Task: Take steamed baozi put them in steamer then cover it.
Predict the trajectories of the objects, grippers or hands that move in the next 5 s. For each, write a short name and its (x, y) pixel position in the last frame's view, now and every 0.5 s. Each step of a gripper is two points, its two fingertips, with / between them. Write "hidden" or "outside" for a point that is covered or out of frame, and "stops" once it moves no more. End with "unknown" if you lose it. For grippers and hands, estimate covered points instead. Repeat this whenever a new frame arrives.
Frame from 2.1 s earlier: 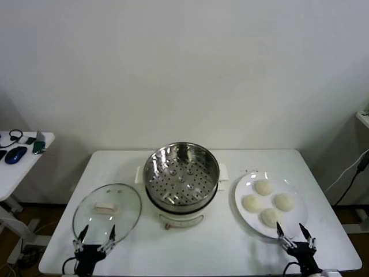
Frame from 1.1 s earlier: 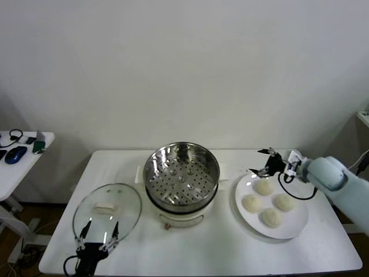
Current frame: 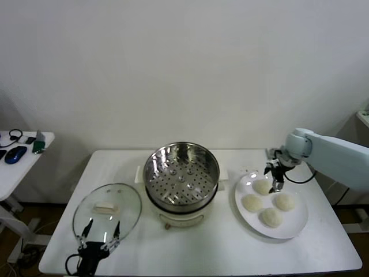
white baozi: (264, 187) (262, 186) (261, 185) (237, 173) (208, 159) (187, 156) (182, 164) stops
robot's right gripper: (267, 176)/(271, 194) (263, 177)/(267, 195) (261, 176)/(263, 188) (234, 135)/(241, 146) (190, 140)/(205, 147) (178, 157)/(194, 161) (174, 162)/(189, 167) (184, 146)/(204, 156) (247, 151)/(257, 171) (263, 182)/(268, 203) (256, 191)/(259, 211)

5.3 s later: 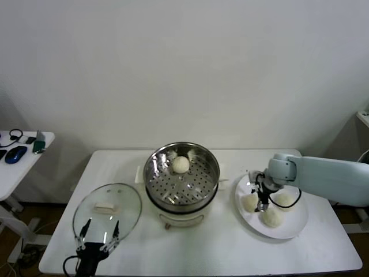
white baozi: (251, 203) (250, 188) (226, 174) (187, 160) (169, 159) (166, 168) (163, 177) stops
robot's left gripper: (91, 219)/(118, 220) (91, 218)/(118, 219) (93, 214)/(120, 216) (93, 213)/(120, 215) (92, 214)/(119, 216) (94, 214)/(121, 216) (94, 214)/(121, 216) (94, 211)/(121, 213) (93, 210)/(120, 212) (91, 215)/(118, 216) (90, 215)/(118, 217)
robot's right gripper: (253, 193)/(256, 210) (250, 184)/(253, 199) (227, 135)/(229, 150) (179, 141)/(181, 157) (166, 163)/(169, 179) (164, 169)/(166, 184) (166, 161)/(170, 182) (218, 143)/(224, 164) (265, 177)/(272, 199) (271, 200)/(277, 222) (270, 205)/(275, 227)

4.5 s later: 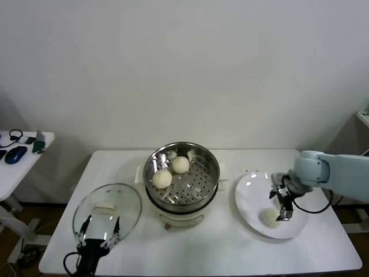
white baozi: (272, 217) (270, 216) (269, 215) (238, 169) (205, 167) (187, 183) (181, 191) stops
robot's right gripper: (271, 200)/(277, 222) (270, 205)/(275, 227) (268, 203)/(272, 219) (237, 149)/(247, 164) (190, 164)/(208, 173) (176, 191)/(194, 195) (170, 191)/(192, 194) (204, 158)/(226, 168) (277, 161)/(290, 181) (288, 181)/(297, 202) (285, 191)/(293, 210)

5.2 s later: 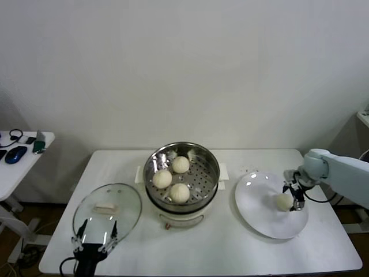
white baozi: (284, 202) (262, 177) (240, 152) (221, 159) (203, 173) (197, 175) stops
robot's left gripper: (87, 219)/(115, 220) (87, 218)/(115, 219) (88, 214)/(116, 216) (85, 213)/(113, 215) (84, 213)/(112, 215) (84, 213)/(112, 214) (84, 212)/(112, 214) (83, 210)/(112, 210) (85, 206)/(113, 206) (83, 201)/(112, 203) (69, 194)/(98, 200)
robot's right gripper: (284, 192)/(291, 210) (280, 185)/(286, 201) (242, 141)/(247, 159) (206, 151)/(212, 169) (200, 166)/(207, 183) (198, 165)/(204, 182) (194, 155)/(200, 175) (189, 113)/(180, 133) (235, 108)/(218, 121) (276, 152)/(256, 160) (293, 198)/(271, 202)

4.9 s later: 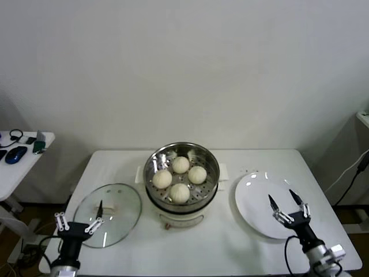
glass lid with white handle: (107, 215) (107, 215) (107, 215) (107, 215) (108, 215) (105, 213) (116, 200) (130, 183) (144, 166) (158, 169) (173, 172)
robot's left gripper: (72, 195)/(101, 200) (83, 199)/(100, 210) (94, 204)/(103, 216) (98, 197)/(105, 209) (100, 195)/(104, 203) (102, 198)/(103, 200) (89, 184)/(89, 185) (89, 154)/(91, 155) (137, 147)/(138, 148) (174, 145)/(174, 146) (182, 151)/(182, 152)
robot's right gripper: (291, 191)/(270, 195) (293, 215)/(271, 217) (294, 223)/(271, 224) (296, 225)/(274, 225) (297, 223)/(274, 223) (298, 222)/(275, 221) (302, 220)/(278, 219) (304, 217)/(279, 216) (303, 212)/(279, 211) (304, 211)/(280, 210) (306, 212)/(281, 210)

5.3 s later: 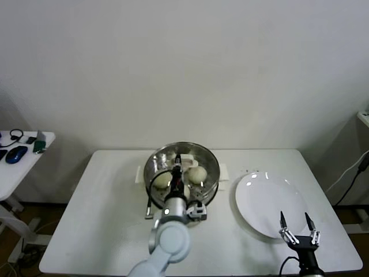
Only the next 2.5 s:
robot's left gripper: (179, 153)/(180, 155) (178, 155)/(178, 156) (176, 154)/(178, 163) (169, 147)/(178, 165) (121, 151)/(145, 163) (96, 187)/(121, 190)

